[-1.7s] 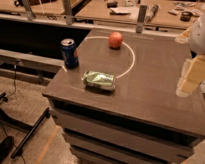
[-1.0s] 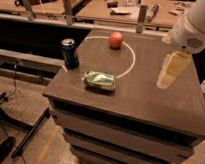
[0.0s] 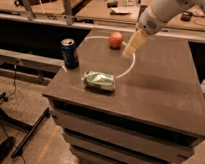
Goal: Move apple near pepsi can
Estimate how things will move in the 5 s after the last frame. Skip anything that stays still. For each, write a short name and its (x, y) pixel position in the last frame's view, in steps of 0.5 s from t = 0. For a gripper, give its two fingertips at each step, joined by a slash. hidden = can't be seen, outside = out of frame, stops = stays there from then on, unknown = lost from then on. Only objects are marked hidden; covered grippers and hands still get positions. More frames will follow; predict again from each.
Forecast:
red apple: (116, 40) (116, 40) (116, 40) (116, 40) (116, 40) (115, 40) (113, 41) (109, 41) (110, 40) (106, 39) (102, 43)
robot gripper: (126, 55)/(137, 27) (118, 51)/(133, 24) (111, 46)/(129, 22) (105, 43)/(125, 21) (102, 42)/(121, 22) (102, 43)/(121, 25) (103, 42)/(115, 30) (104, 42)/(110, 34) (104, 41)/(110, 34) (102, 40)/(108, 32) (98, 45)/(103, 36)

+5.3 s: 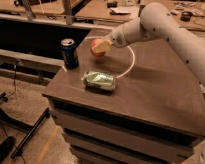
red apple: (98, 48) (92, 53) (88, 56) (86, 59) (87, 61) (88, 64) (86, 63) (86, 62) (88, 62) (90, 62) (93, 61)
robot gripper: (94, 50)/(100, 40) (88, 55)/(95, 45) (85, 58)/(91, 48) (82, 61)/(90, 48) (82, 63)/(92, 45) (81, 65)/(95, 43) (80, 64)/(94, 40) (80, 63)/(95, 39) (83, 62)/(98, 36) (86, 62)/(102, 36) (89, 62)/(106, 36)

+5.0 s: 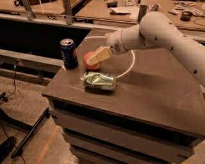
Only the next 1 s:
robot gripper: (89, 62)/(106, 36) (97, 63)/(114, 36) (105, 63)/(122, 38)

